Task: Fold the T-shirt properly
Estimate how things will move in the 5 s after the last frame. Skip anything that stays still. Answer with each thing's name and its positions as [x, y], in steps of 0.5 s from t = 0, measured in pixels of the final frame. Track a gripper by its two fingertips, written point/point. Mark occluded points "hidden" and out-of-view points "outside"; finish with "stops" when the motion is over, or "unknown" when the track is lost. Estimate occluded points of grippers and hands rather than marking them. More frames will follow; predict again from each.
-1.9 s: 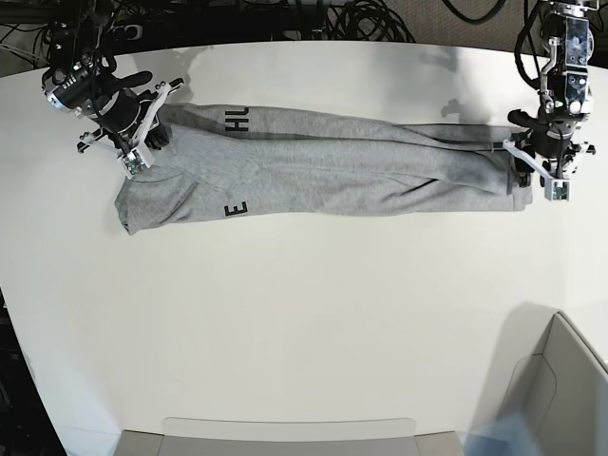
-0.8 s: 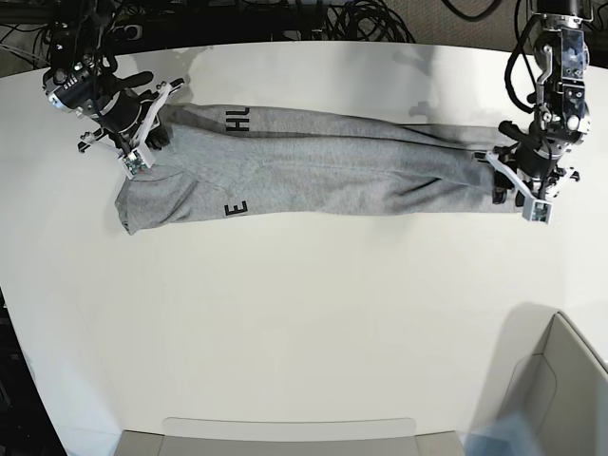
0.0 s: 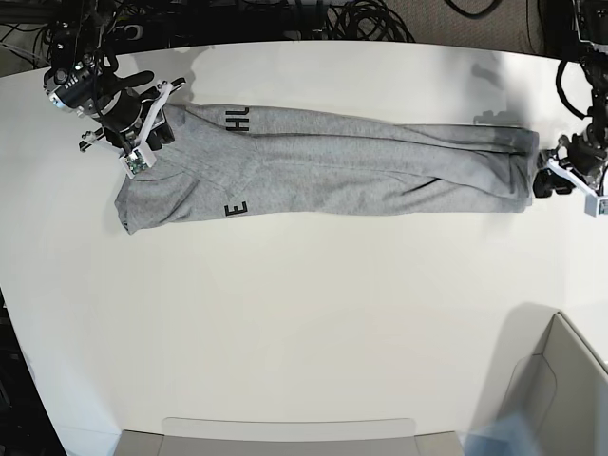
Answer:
grey printed T-shirt: [306, 167] [306, 167] [306, 167] [306, 167] [312, 166] [314, 168] [310, 168] [300, 167] [294, 166] [291, 166] [288, 165]
robot's left gripper: [550, 190]/[531, 190] [535, 178]/[517, 179] [530, 171]/[512, 171] [505, 160]/[497, 159] [524, 171]/[521, 171] [518, 196]/[516, 195] [472, 188]/[469, 188] [429, 183]/[426, 183] [384, 179]/[381, 178] [359, 184]/[355, 184] [338, 178]/[334, 178]

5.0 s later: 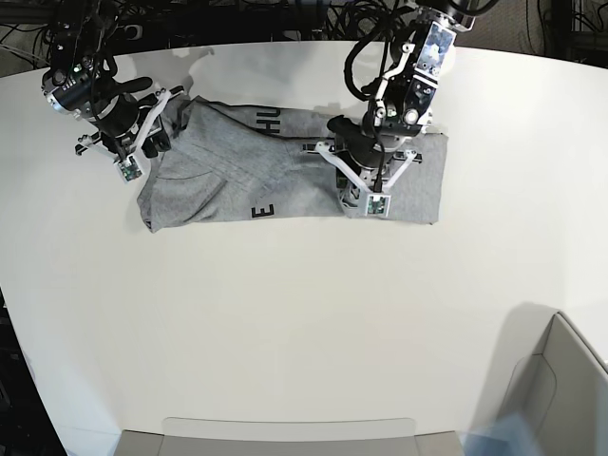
grey printed T-shirt: [288, 165] [287, 165] [287, 165] [287, 165] [287, 165] [287, 165] [287, 168] [240, 170] [250, 174] [277, 179] [297, 177]
robot's left gripper: [338, 178]/[334, 178] [303, 196]/[290, 193] [381, 196]/[375, 195] [381, 190]/[375, 190] [382, 181]/[375, 181] [382, 182]/[376, 182] [381, 175]/[375, 175] [382, 176]/[376, 176] [396, 168]/[389, 168] [461, 161]/[455, 162] [475, 163]/[469, 164]
robot's right gripper: [163, 148]/[153, 153] [163, 153]/[153, 157] [182, 174]/[172, 178] [153, 169]/[136, 173] [162, 158]/[148, 158] [182, 166]/[170, 166] [183, 174]/[181, 174] [116, 179]/[113, 180] [147, 214]/[144, 216] [247, 214]/[245, 217] [317, 191]/[315, 194]

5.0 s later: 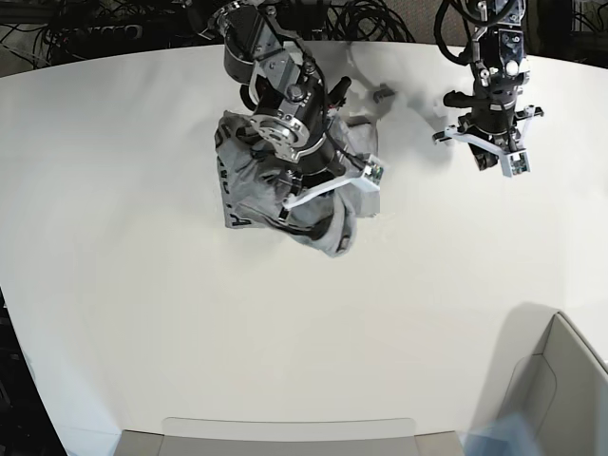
grey printed T-shirt: [297, 177] [311, 171] [315, 171] [315, 171] [315, 171] [315, 171] [315, 169] [322, 170] [328, 171] [338, 173] [341, 173]
robot's left gripper: [475, 163]/[469, 164] [474, 163]/[468, 164] [474, 160]/[468, 161] [475, 162]/[469, 163] [472, 157]/[466, 158] [472, 156]/[466, 157] [467, 155]/[462, 156] [467, 154]/[462, 155] [458, 153]/[452, 154] [459, 162]/[453, 163] [382, 161]/[375, 159]
robot's right gripper: [317, 191]/[315, 194] [351, 175]/[349, 179] [388, 162]/[380, 182] [345, 158]/[332, 175] [326, 166]/[311, 181] [301, 156]/[286, 171] [372, 130]/[362, 148] [360, 158]/[347, 175] [374, 174]/[364, 191] [381, 236]/[369, 251] [290, 263]/[271, 272]

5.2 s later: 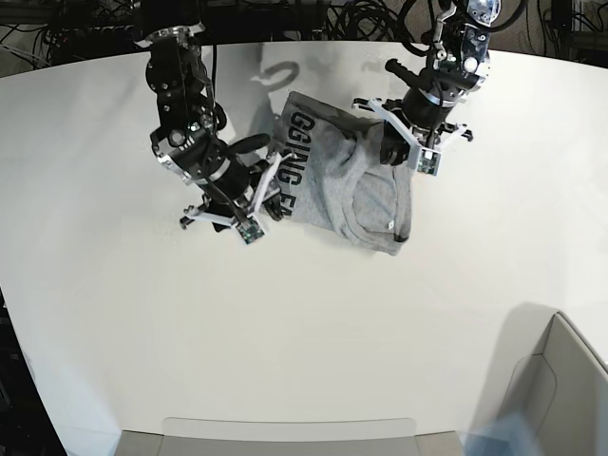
grey printed T-shirt: [341, 173] [340, 174] [341, 181] [341, 182] [341, 182] [362, 210] [389, 245] [389, 245] [389, 245] [426, 239] [477, 231]
robot's left gripper: [383, 156]/[376, 154] [375, 138]/[370, 135] [437, 196]/[431, 196] [424, 201]/[418, 201] [304, 122]/[299, 119] [315, 118]/[311, 113] [422, 188]/[416, 186] [393, 250]/[387, 248] [395, 240]/[389, 239] [449, 215]/[444, 215] [488, 228]/[482, 228]
robot's right gripper: [276, 221]/[257, 232] [288, 169]/[272, 181] [289, 163]/[273, 175] [266, 218]/[248, 230] [227, 212]/[210, 220] [270, 185]/[255, 197] [307, 167]/[293, 181] [232, 189]/[214, 199] [233, 174]/[216, 185] [233, 177]/[216, 187] [232, 190]/[214, 201]

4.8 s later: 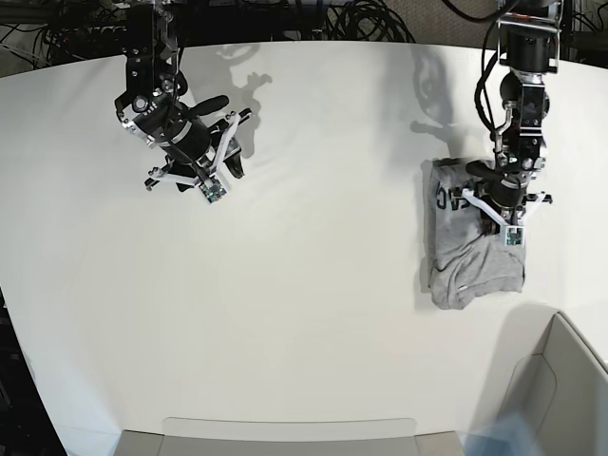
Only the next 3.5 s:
robot's left gripper: [492, 214]/[487, 214] [488, 234]/[481, 234] [504, 106]/[498, 105] [506, 15]/[500, 14] outside outside outside outside
robot's right gripper: [233, 177]/[216, 187] [225, 182]/[206, 193] [202, 75]/[185, 85] [169, 4]/[152, 13] outside outside outside outside

